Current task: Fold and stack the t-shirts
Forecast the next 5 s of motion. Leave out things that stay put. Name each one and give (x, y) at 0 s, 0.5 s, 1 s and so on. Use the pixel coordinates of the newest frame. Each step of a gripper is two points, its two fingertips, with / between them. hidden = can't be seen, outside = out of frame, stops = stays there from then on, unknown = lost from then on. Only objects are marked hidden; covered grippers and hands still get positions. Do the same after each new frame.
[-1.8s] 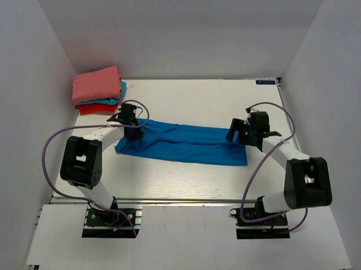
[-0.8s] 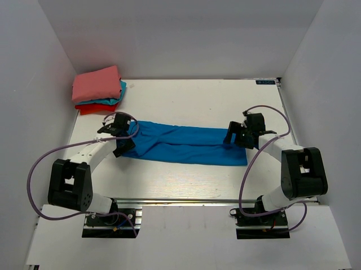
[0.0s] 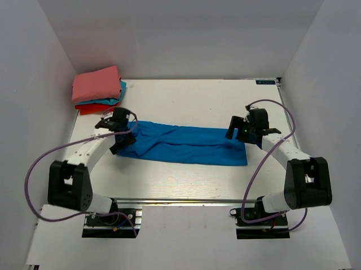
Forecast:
robot's left gripper: (118, 152)/(131, 144) (141, 144)/(157, 138) (129, 153)/(145, 146) (136, 125)/(151, 119) (170, 94)/(182, 90) (171, 94)/(183, 90) (153, 82)/(168, 77) (149, 129)/(165, 126) (152, 159)/(167, 157) (153, 178)/(168, 179) (158, 185)/(170, 186)
robot's right gripper: (226, 135)/(241, 139) (225, 137)/(240, 140) (225, 141)/(240, 145) (215, 156)/(228, 158) (180, 197)/(188, 189) (170, 193)/(178, 182) (178, 186)/(190, 177) (187, 180)/(202, 175) (189, 179)/(204, 176) (195, 188)/(210, 188) (191, 187)/(202, 188)

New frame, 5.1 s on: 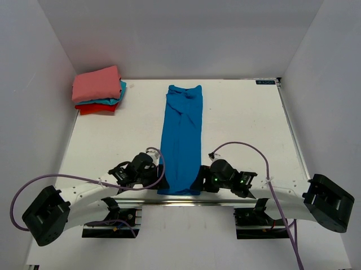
blue t-shirt: (181, 141) (181, 142) (182, 137) (182, 128) (182, 124) (182, 122) stops
robot's left gripper: (160, 186)/(169, 187) (164, 189)/(164, 189) (169, 178)/(170, 178) (167, 148)/(167, 148) (164, 124)/(165, 124) (165, 119)/(168, 118) (148, 111)/(163, 105) (136, 143)/(153, 137) (131, 151)/(148, 144) (132, 154)/(149, 148) (146, 149)/(162, 144)
robot's right gripper: (190, 187)/(199, 188) (195, 189)/(195, 189) (194, 180)/(194, 180) (193, 149)/(193, 149) (195, 128)/(195, 128) (194, 122)/(196, 122) (189, 106)/(203, 111) (170, 129)/(182, 127) (158, 122)/(170, 120) (168, 111)/(180, 110) (195, 144)/(210, 144)

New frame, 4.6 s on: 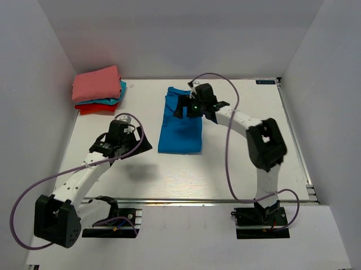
blue t-shirt: (182, 121) (182, 121) (182, 121) (183, 126) (184, 140) (184, 151) (187, 159) (187, 160) (188, 158) (187, 152) (186, 144)
robot's left gripper: (135, 153)/(151, 147) (148, 149)/(163, 145) (157, 144)/(167, 143) (168, 149)/(168, 149) (163, 169)/(167, 169) (159, 171)/(172, 170) (160, 196)/(175, 198) (167, 203)/(178, 206) (178, 201)/(178, 201) (177, 182)/(177, 182) (165, 155)/(165, 155)
robot's right gripper: (173, 115)/(187, 114) (196, 149)/(211, 149) (193, 149)/(201, 149) (197, 154)/(197, 154) (203, 171)/(203, 171) (200, 164)/(200, 164) (210, 186)/(210, 186) (209, 184)/(209, 184) (209, 183)/(209, 183) (209, 171)/(209, 171) (206, 144)/(206, 144)

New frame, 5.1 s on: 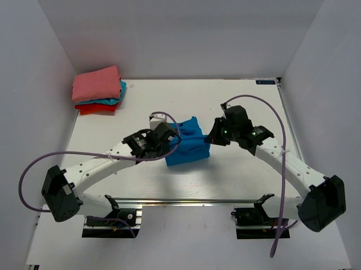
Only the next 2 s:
blue t-shirt: (186, 143) (182, 137) (183, 130) (182, 126) (182, 126)
robot's left gripper: (165, 149)/(165, 149) (160, 129)/(160, 129) (162, 118)/(162, 118) (151, 111)/(167, 107) (162, 109)/(177, 107)
robot's right gripper: (206, 140)/(206, 140) (201, 125)/(201, 125) (199, 113)/(199, 113) (190, 101)/(202, 105) (185, 101)/(195, 104)

